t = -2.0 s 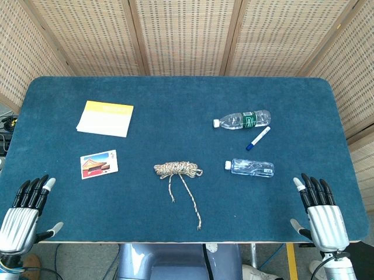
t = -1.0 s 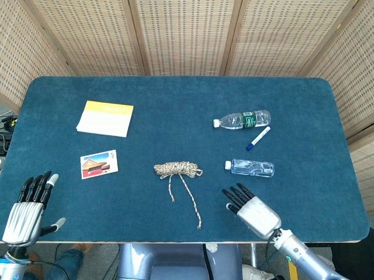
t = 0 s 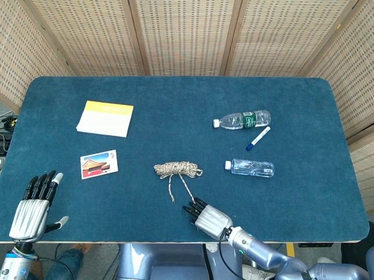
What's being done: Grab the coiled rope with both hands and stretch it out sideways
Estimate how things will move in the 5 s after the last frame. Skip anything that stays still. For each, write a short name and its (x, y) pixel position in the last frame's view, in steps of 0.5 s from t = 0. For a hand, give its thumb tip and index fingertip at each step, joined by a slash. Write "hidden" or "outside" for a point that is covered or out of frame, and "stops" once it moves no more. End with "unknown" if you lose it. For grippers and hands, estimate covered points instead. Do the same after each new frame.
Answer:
left robot hand: (67, 217)/(62, 174) (68, 217)/(62, 174) (68, 218)/(63, 174) (69, 218)/(64, 174) (69, 218)/(64, 174) (70, 218)/(64, 174) (70, 218)/(65, 174) (70, 218)/(66, 174) (81, 213)/(81, 174) (122, 197)/(134, 180) (152, 190)/(161, 183)
right robot hand: (198, 223)/(192, 221) (200, 220)/(198, 218) (212, 205)/(209, 201) (213, 203)/(207, 196) (213, 203)/(205, 192) (210, 204)/(204, 195) (208, 204)/(203, 197) (207, 204)/(202, 198) (207, 204)/(203, 197) (209, 200)/(205, 194) (210, 196)/(207, 189)

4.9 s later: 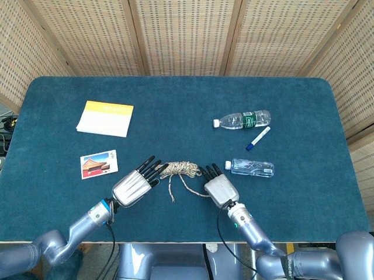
left robot hand: (150, 190)/(158, 182) (164, 194)/(170, 189) (172, 196)/(176, 193) (175, 197)/(179, 193) (176, 196)/(182, 193) (176, 196)/(182, 192) (176, 196)/(181, 192) (175, 195)/(180, 192) (164, 190)/(169, 186) (138, 179)/(143, 174) (109, 174)/(117, 167)
right robot hand: (210, 196)/(207, 190) (211, 194)/(208, 188) (211, 193)/(208, 188) (212, 194)/(209, 188) (212, 194)/(209, 188) (213, 194)/(209, 188) (214, 194)/(210, 187) (215, 193)/(211, 187) (218, 190)/(214, 184) (227, 183)/(224, 178) (243, 179)/(240, 172)

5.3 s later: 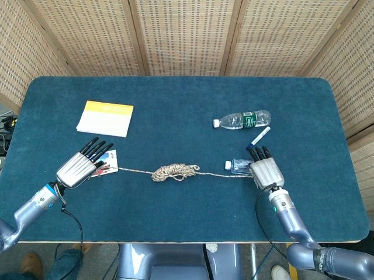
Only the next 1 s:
left robot hand: (92, 173)/(103, 163) (81, 173)/(92, 159) (79, 179)/(96, 155)
right robot hand: (254, 177)/(251, 169) (262, 177)/(259, 169) (264, 188)/(257, 166)

